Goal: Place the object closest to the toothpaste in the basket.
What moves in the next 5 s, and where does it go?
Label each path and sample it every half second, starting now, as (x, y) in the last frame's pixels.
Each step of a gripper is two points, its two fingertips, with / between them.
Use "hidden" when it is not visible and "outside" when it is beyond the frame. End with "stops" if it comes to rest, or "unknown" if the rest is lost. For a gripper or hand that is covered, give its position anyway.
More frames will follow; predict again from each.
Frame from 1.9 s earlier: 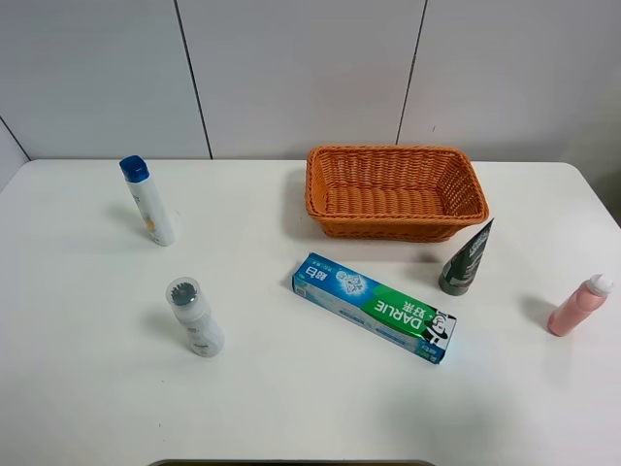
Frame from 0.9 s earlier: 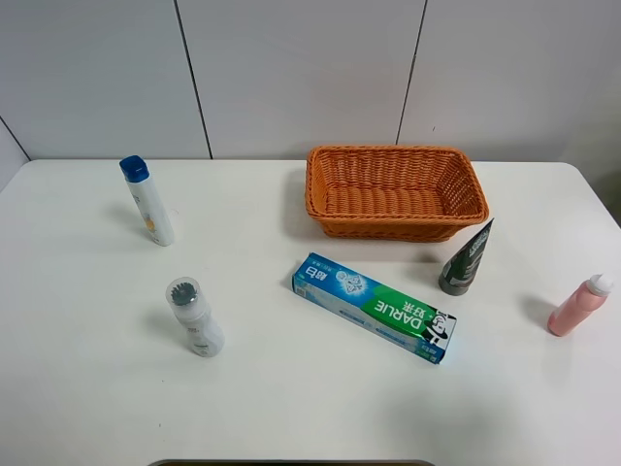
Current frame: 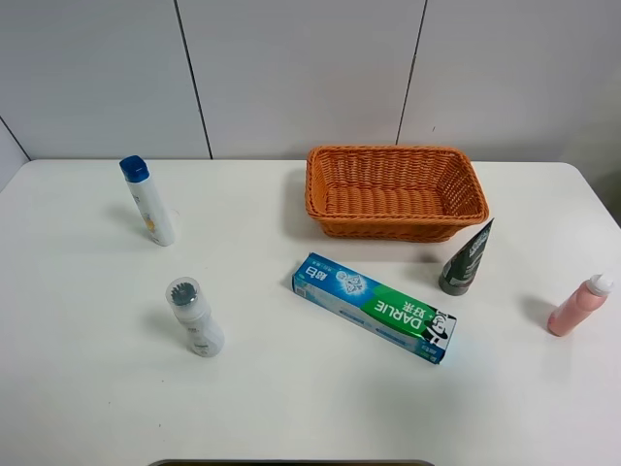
black robot gripper: outside outside (543, 223)/(613, 249) (510, 197)/(584, 225) (478, 175)/(556, 206) (467, 203)/(543, 233) (455, 221)/(528, 245) (444, 241)/(515, 261) (436, 255)/(505, 273) (432, 257)/(499, 274) (438, 258)/(490, 272)

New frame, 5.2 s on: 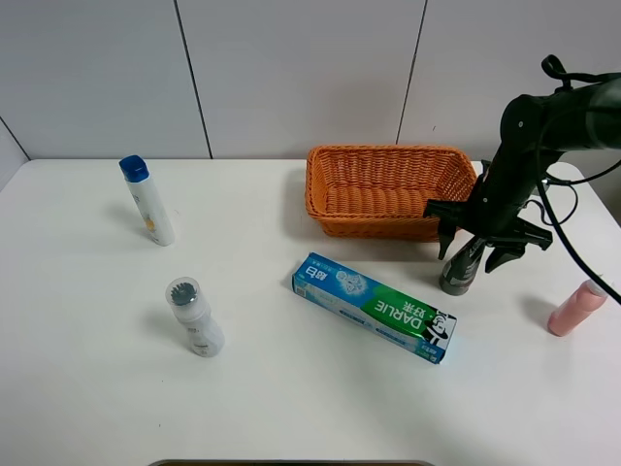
black cosmetic tube: (464, 263) (463, 265) (462, 266) (464, 260) (469, 248) (486, 212) (492, 173) (481, 136) (439, 134) (407, 168) (402, 186)
black robot gripper: (441, 259)/(486, 272) (455, 265)/(474, 270) (454, 265)/(474, 270) (456, 259)/(476, 264) (461, 247)/(482, 251) (476, 210)/(497, 218) (481, 170)/(503, 178) (471, 132)/(492, 139) (429, 134)/(449, 139) (397, 168)/(416, 173) (392, 187)/(411, 191)

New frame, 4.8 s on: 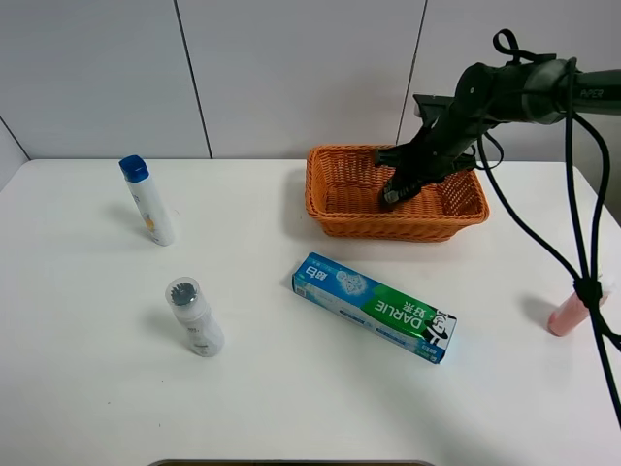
black cosmetic tube: (403, 186) (401, 186) (400, 186) (401, 187) (411, 193) (419, 194) (426, 195) stops
black robot gripper: (393, 186)/(411, 191) (391, 187)/(410, 191) (385, 188)/(413, 191) (374, 187)/(424, 189) (376, 176)/(432, 178) (386, 147)/(446, 151) (396, 118)/(460, 123) (436, 67)/(514, 72) (501, 17)/(599, 22) outside outside

